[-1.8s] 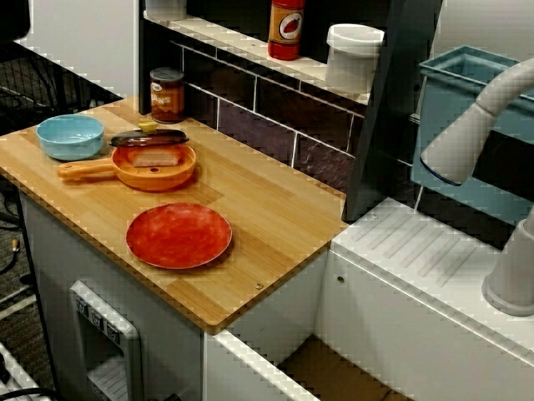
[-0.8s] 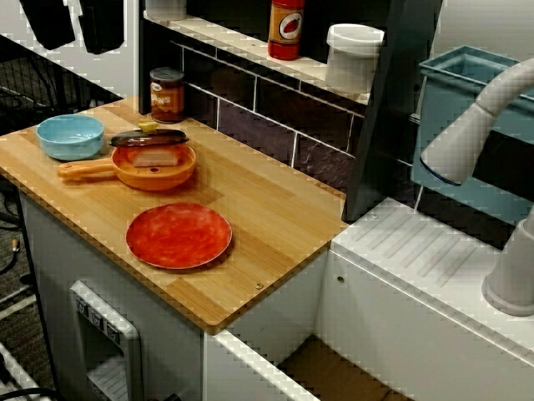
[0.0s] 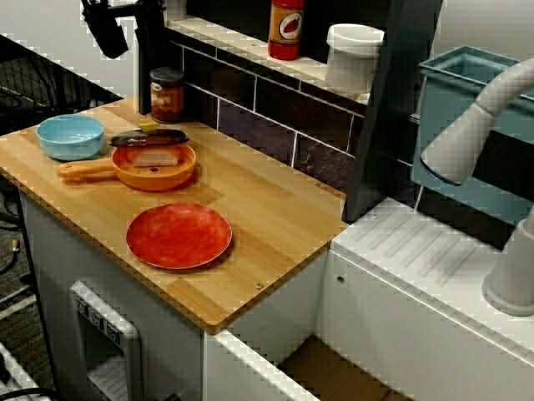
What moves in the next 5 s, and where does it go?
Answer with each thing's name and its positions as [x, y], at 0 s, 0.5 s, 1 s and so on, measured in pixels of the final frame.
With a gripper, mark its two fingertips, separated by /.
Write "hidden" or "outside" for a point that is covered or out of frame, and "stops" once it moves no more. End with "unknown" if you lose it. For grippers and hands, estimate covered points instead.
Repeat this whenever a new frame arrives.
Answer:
black robot gripper: [116, 55]/[153, 53] [120, 61]/[154, 57] [119, 73]/[152, 68] [118, 85]/[150, 79] [118, 94]/[150, 88] [125, 103]/[158, 99] [129, 109]/[164, 105] [128, 112]/[162, 108] [128, 115]/[163, 111] [127, 121]/[163, 117] [126, 127]/[161, 124]

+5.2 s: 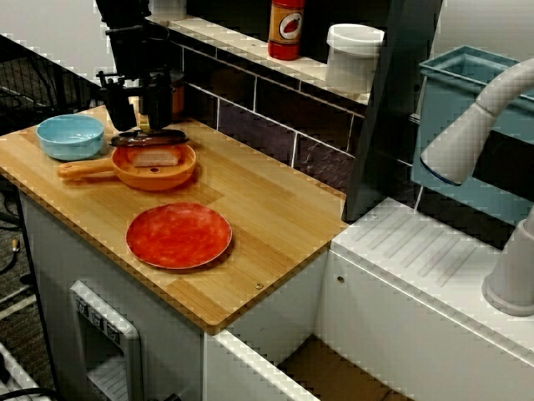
dark glass lid with yellow knob: [149, 137] [149, 137] [149, 137] [148, 137] [148, 137] [147, 137] [147, 137] [144, 135] [137, 133] [128, 136] [118, 145]
black robot gripper: [126, 129]/[161, 126] [127, 129]/[162, 127] [126, 127]/[161, 125] [126, 126]/[161, 123] [128, 127]/[159, 124] [131, 128]/[157, 126] [133, 129]/[155, 127] [129, 127]/[152, 124] [122, 124]/[146, 123] [113, 126]/[136, 125] [102, 133]/[126, 134]

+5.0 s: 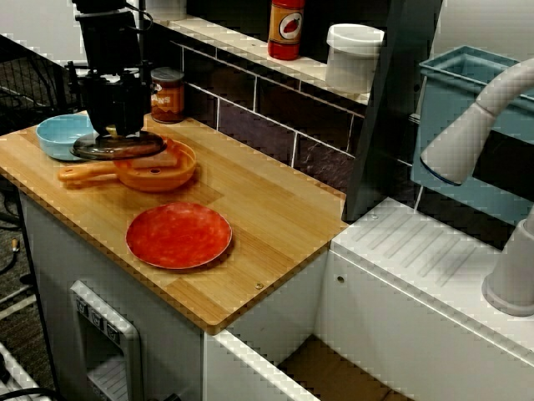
dark glass lid with yellow knob: [118, 145] [120, 148] [132, 143] [144, 141] [147, 145] [149, 151] [151, 152] stops
black robot gripper: [102, 133]/[126, 134] [104, 135]/[128, 137] [117, 131]/[140, 134] [130, 130]/[153, 133] [133, 133]/[156, 136] [135, 138]/[159, 141] [136, 138]/[164, 142] [133, 136]/[170, 143] [132, 131]/[171, 137] [129, 130]/[169, 136] [124, 134]/[164, 141]

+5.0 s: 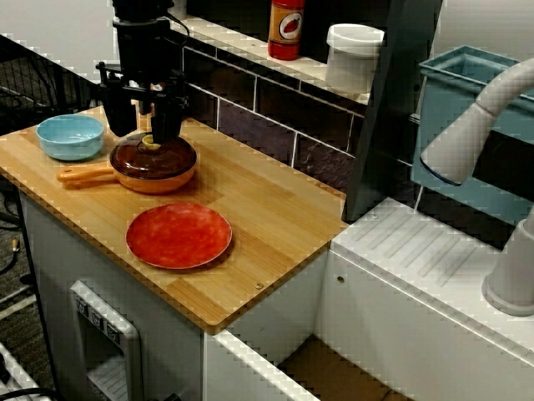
black robot gripper: [124, 134]/[164, 141] [109, 155]/[149, 166] [103, 180]/[143, 198] [97, 191]/[136, 211] [91, 201]/[129, 223] [84, 208]/[121, 232] [78, 197]/[116, 222] [77, 186]/[115, 210] [81, 181]/[119, 203] [84, 184]/[122, 207] [86, 190]/[123, 213]

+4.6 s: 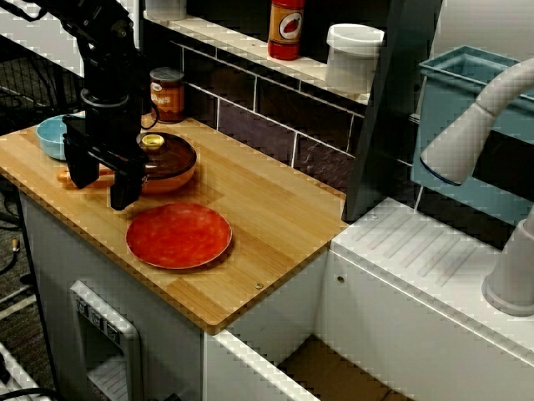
red plate: [179, 236] [179, 236] [179, 236] [179, 236] [187, 240] stops
black robot gripper: [84, 185]/[123, 207] [86, 192]/[124, 214] [89, 196]/[127, 218] [93, 196]/[132, 217] [107, 197]/[146, 216] [109, 198]/[149, 217] [113, 200]/[151, 219] [120, 206]/[160, 225] [131, 214]/[171, 234] [135, 220]/[174, 241] [136, 222]/[175, 243]

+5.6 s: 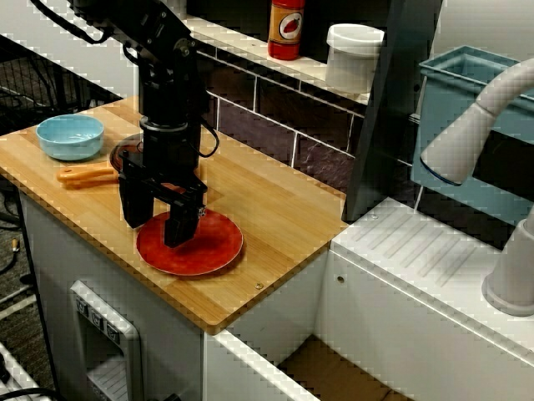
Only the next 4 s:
black robot gripper: [138, 225]/[177, 245] [141, 226]/[180, 246] [144, 226]/[183, 246] [129, 212]/[168, 233] [101, 188]/[142, 207] [73, 164]/[115, 181] [45, 145]/[89, 157] [20, 129]/[65, 136] [6, 120]/[50, 124]

